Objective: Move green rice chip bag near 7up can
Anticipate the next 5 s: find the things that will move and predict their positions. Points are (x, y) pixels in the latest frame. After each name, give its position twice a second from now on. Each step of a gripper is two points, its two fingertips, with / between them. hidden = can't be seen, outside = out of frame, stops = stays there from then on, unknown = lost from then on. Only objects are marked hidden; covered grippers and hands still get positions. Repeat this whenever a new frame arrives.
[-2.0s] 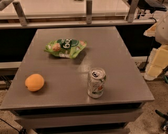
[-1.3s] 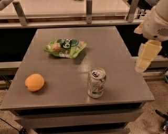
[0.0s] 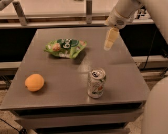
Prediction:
green rice chip bag: (66, 48) (66, 48) (66, 48) (66, 48) (66, 48) (66, 48) (66, 48) (65, 49) (64, 49) (71, 47) (81, 41)
robot gripper: (104, 24)/(106, 49) (98, 22)/(102, 48) (88, 21)/(94, 49) (77, 19)/(84, 50) (66, 17)/(75, 52) (65, 27)/(74, 57) (63, 38)/(72, 62) (63, 41)/(70, 60) (63, 43)/(69, 58) (70, 38)/(74, 49) (80, 31)/(83, 40)

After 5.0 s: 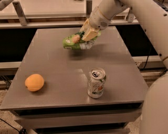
green rice chip bag: (81, 41) (82, 42) (82, 44) (81, 47) (80, 49) (78, 54) (77, 58) (77, 61) (81, 60) (85, 58) (90, 58)
robot gripper: (80, 31)/(83, 40) (81, 32)/(84, 41) (81, 34)/(86, 44) (81, 36)/(85, 47) (80, 38)/(85, 49) (78, 43)/(85, 54) (77, 48)/(84, 59) (77, 50)/(85, 62) (81, 49)/(89, 61) (86, 48)/(93, 59) (91, 48)/(98, 59)

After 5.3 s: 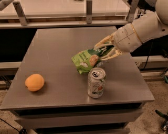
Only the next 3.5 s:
green rice chip bag: (93, 58) (98, 62) (99, 64) (98, 65) (97, 66) (98, 66) (98, 66) (99, 66)
silver 7up can: (97, 83) (97, 84) (97, 85) (97, 85) (97, 86) (97, 86) (98, 87) (98, 87)
robot gripper: (94, 48)/(101, 59) (99, 53)/(106, 64) (100, 55)/(107, 66) (99, 57)/(106, 67) (98, 57)/(105, 68) (98, 58)/(105, 68) (99, 53)/(111, 72) (98, 47)/(119, 78)

